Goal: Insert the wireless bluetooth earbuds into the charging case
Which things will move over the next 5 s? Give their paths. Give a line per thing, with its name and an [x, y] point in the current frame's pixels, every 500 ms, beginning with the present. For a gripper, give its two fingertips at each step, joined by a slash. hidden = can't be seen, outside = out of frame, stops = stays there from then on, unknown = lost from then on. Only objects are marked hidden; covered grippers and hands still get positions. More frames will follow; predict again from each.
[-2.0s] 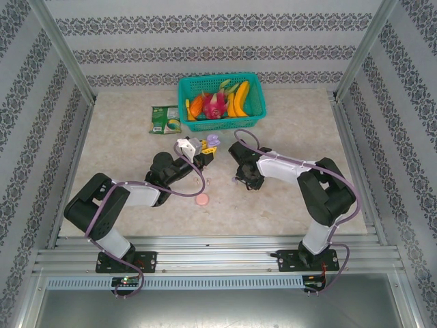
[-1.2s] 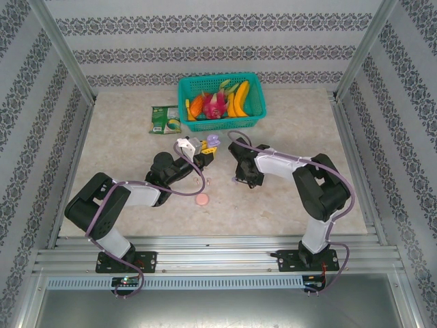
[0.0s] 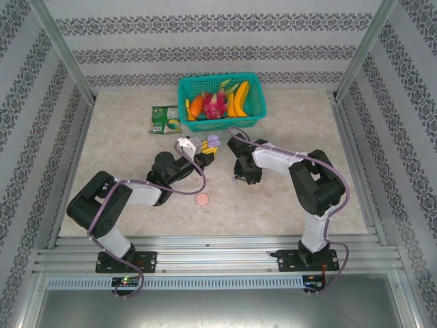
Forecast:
purple charging case: [214, 141] [214, 141] [218, 141] [224, 140] [229, 139] [234, 132] [234, 128] stops
robot's left gripper: [213, 145]/[216, 148] [213, 145]/[216, 148] [216, 144]/[219, 147] [223, 143]/[225, 147] [229, 143]/[230, 147] [233, 136]/[235, 140] [234, 132]/[236, 136] stops
robot's right gripper: [243, 178]/[250, 180] [245, 179]/[249, 180] [246, 174]/[249, 175] [251, 152]/[255, 154] [252, 128]/[256, 129] [248, 119]/[252, 120] [241, 122]/[244, 123] [240, 125]/[243, 125] [238, 126]/[241, 126] [237, 128]/[239, 128] [233, 130]/[243, 129]

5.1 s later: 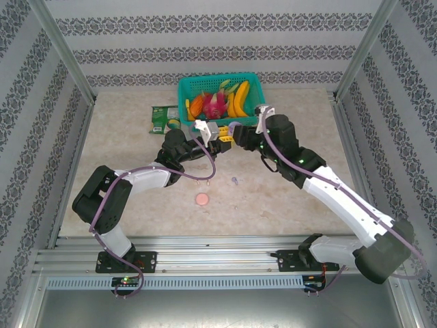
purple charging case: [234, 128] [227, 130] [221, 132] [212, 131] [207, 130] [206, 129] [206, 129] [207, 129] [210, 130] [217, 129] [219, 125]
robot's left gripper: [235, 132]/[236, 136] [233, 132]/[235, 136] [223, 135]/[225, 139] [211, 135]/[214, 138] [207, 133]/[210, 137] [206, 133]/[209, 136] [206, 133]/[209, 136] [206, 133]/[209, 136] [210, 134]/[212, 137] [218, 134]/[220, 138] [221, 129]/[224, 133]
robot's right gripper: [236, 129]/[247, 129] [259, 120]/[270, 124] [240, 166]/[251, 168] [231, 176]/[240, 175] [229, 181]/[237, 179] [231, 181]/[237, 179] [233, 180]/[236, 179] [237, 175]/[240, 174] [246, 150]/[249, 149] [235, 123]/[238, 122] [227, 116]/[230, 116]

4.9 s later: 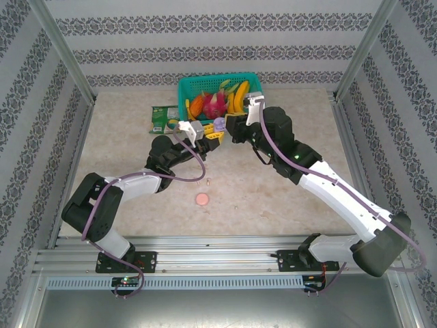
purple charging case: [219, 124] [221, 125] [221, 126] [221, 126] [221, 126] [221, 125] hidden [224, 127] [227, 133] [238, 131] [248, 140]
robot's left gripper: [221, 128]/[223, 132] [222, 129]/[225, 132] [223, 129]/[225, 133] [223, 129]/[225, 133] [223, 129]/[226, 133] [223, 129]/[225, 133] [223, 129]/[225, 133] [224, 131]/[226, 135] [227, 136]/[229, 139] [231, 134]/[233, 138] [256, 146]/[258, 147]
robot's right gripper: [227, 117]/[231, 116] [222, 119]/[225, 118] [220, 119]/[223, 118] [221, 121]/[223, 120] [221, 124]/[223, 123] [217, 125]/[223, 124] [215, 122]/[227, 119] [238, 100]/[248, 102] [222, 118]/[227, 119] [247, 131]/[253, 132] [270, 154]/[277, 157]

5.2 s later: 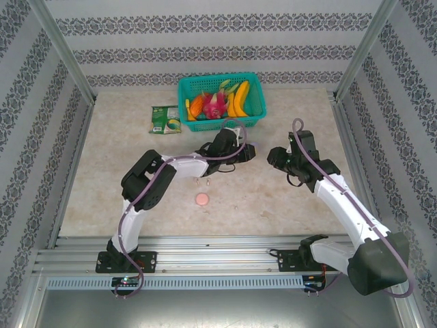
robot's left gripper: [252, 152]/[255, 151] [250, 154]/[253, 153] [243, 159]/[253, 155] [226, 143]/[246, 138] [179, 141]/[200, 132] [143, 146]/[160, 130] [141, 145]/[157, 129] [143, 148]/[159, 132] [145, 153]/[160, 137] [152, 154]/[165, 138] [177, 158]/[192, 148]
robot's right gripper: [272, 156]/[279, 159] [272, 155]/[280, 159] [268, 158]/[279, 163] [262, 166]/[274, 170] [233, 192]/[249, 192] [198, 191]/[216, 192] [196, 194]/[214, 196] [196, 197]/[211, 199] [197, 197]/[208, 199] [217, 193]/[228, 195] [244, 184]/[255, 188]

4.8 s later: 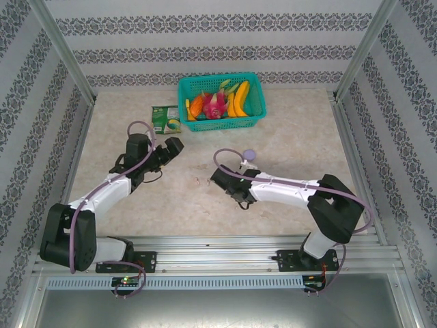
robot's left gripper: [168, 157]/[182, 145] [182, 158]/[197, 150] [184, 159]/[200, 151] [198, 157]/[214, 153] [218, 162]/[230, 162] [231, 161]/[240, 161] [239, 158]/[246, 158] [242, 155]/[248, 155] [242, 154]/[248, 154] [244, 152]/[246, 152] [243, 152]/[245, 151]
robot's right gripper: [236, 187]/[247, 191] [246, 184]/[257, 187] [244, 183]/[255, 186] [249, 166]/[258, 171] [251, 153]/[259, 160] [245, 146]/[251, 155] [245, 146]/[250, 155] [244, 146]/[249, 155] [244, 146]/[249, 156] [244, 145]/[249, 155] [248, 138]/[254, 152]

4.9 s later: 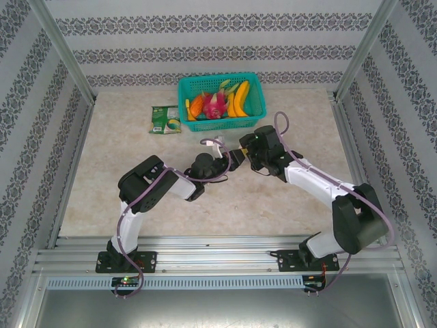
pink charging case: [245, 148] [244, 148] [240, 152] [238, 153] [236, 154] [233, 156] [232, 152] stops
robot's left gripper: [244, 152]/[246, 151] [243, 150]/[245, 150] [239, 154]/[240, 155] [237, 156]/[238, 157] [234, 155]/[236, 156] [232, 158]/[234, 159] [231, 153]/[232, 153] stops
robot's right gripper: [244, 142]/[250, 155] [266, 136]/[274, 149] [250, 151]/[260, 157] [242, 151]/[251, 155] [244, 155]/[252, 160] [243, 153]/[252, 158] [241, 155]/[248, 159] [239, 153]/[245, 157] [237, 152]/[242, 155] [236, 150]/[239, 152] [237, 150]/[240, 152]

